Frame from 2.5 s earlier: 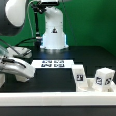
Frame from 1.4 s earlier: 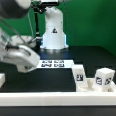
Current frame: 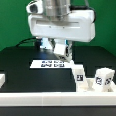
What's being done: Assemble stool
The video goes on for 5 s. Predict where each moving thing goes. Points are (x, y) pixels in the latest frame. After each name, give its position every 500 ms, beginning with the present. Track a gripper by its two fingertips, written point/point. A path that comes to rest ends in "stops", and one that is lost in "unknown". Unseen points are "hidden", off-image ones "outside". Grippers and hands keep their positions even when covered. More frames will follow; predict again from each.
white stool leg: (63, 53) (79, 52) (88, 54) (95, 56) (99, 59) (100, 63) (101, 62) (100, 63) (98, 65) stops
gripper: (58, 51)/(67, 52) (74, 50)/(84, 51) (84, 52)/(95, 52) (89, 53)/(99, 53) (96, 57)/(107, 57) (94, 60)/(105, 60) (96, 57)/(107, 57) (95, 59)/(106, 59) (92, 62)/(103, 62) (93, 62)/(104, 62) (93, 60)/(104, 60)

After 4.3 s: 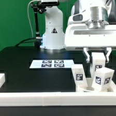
white stool leg: (98, 67) (98, 66) (98, 65) (98, 65) (97, 66) (97, 68) (96, 69) (94, 69) stops
gripper: (93, 62)/(104, 62) (92, 62)/(104, 62) (93, 56)/(104, 56) (93, 60)/(104, 60) (91, 62)/(102, 62) (92, 64)/(103, 64) (92, 64)/(103, 64) (87, 64)/(107, 64) (81, 55)/(103, 54) (75, 52)/(97, 51) (76, 52)/(97, 52)

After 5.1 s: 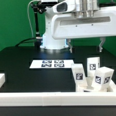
white stool leg: (94, 69) (94, 69) (94, 69) (94, 69) (94, 69) (94, 69) (93, 69) (93, 69) (93, 69) (90, 69) (87, 69)
white stool leg: (79, 76) (79, 76) (79, 76) (79, 76) (79, 76) (79, 76) (78, 75) (75, 74) (72, 73) (71, 71) (71, 69)
white stool leg: (103, 79) (103, 79) (103, 79) (103, 79) (103, 79) (103, 79) (100, 79) (94, 79) (89, 79) (80, 76) (71, 73)
round white stool seat: (92, 87) (92, 87) (92, 87) (92, 87) (92, 87) (92, 87) (91, 87) (88, 87) (84, 87) (80, 86) (75, 84)
gripper: (75, 52)/(96, 51) (74, 54)/(95, 53) (79, 56)/(96, 57) (85, 58)/(103, 58) (88, 59)/(107, 58) (86, 60)/(105, 60) (89, 61)/(100, 61) (89, 62)/(99, 61) (87, 62)/(94, 62) (88, 62)/(93, 62) (90, 62)/(90, 63)

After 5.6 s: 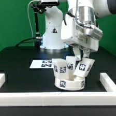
white stool leg: (84, 68) (80, 69) (78, 70) (76, 70) stops
white stool leg: (71, 67) (67, 66) (66, 66) (64, 66) stops
white stool leg: (60, 69) (59, 72) (57, 72) (55, 72) stops
round white stool seat: (70, 82) (69, 83) (67, 83) (65, 83) stops
gripper: (84, 62)/(79, 61) (81, 64)/(73, 62) (72, 69)/(65, 67) (72, 68)/(67, 65) (76, 62)/(73, 58) (77, 59)/(75, 55) (80, 56)/(83, 51) (83, 56)/(87, 50) (83, 51)/(99, 46) (83, 50)/(99, 45) (83, 48)/(98, 43)

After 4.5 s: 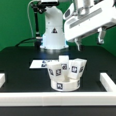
gripper: (83, 50)/(99, 45) (83, 48)/(98, 43) (86, 49)/(106, 45) (84, 50)/(101, 48) (87, 51)/(98, 49) (77, 55)/(89, 52) (76, 56)/(88, 53) (71, 62)/(84, 59) (69, 64)/(79, 61) (71, 63)/(78, 62) (69, 63)/(78, 62)

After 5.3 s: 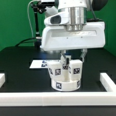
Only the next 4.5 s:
white stool leg: (76, 71) (79, 71) (84, 70) (86, 70) stops
white stool leg: (66, 66) (73, 66) (82, 66) (91, 66) (95, 66) stops
white stool leg: (55, 71) (61, 71) (67, 70) (72, 68) (74, 67) stops
round white stool seat: (66, 83) (72, 83) (79, 82) (83, 82) (85, 81) stops
gripper: (69, 63)/(79, 63) (72, 63)/(82, 63) (83, 62)/(91, 63) (86, 62)/(92, 63) (88, 62)/(92, 63) (86, 59)/(97, 60) (85, 57)/(102, 56) (83, 57)/(105, 55) (84, 57)/(104, 55) (87, 58)/(99, 56)

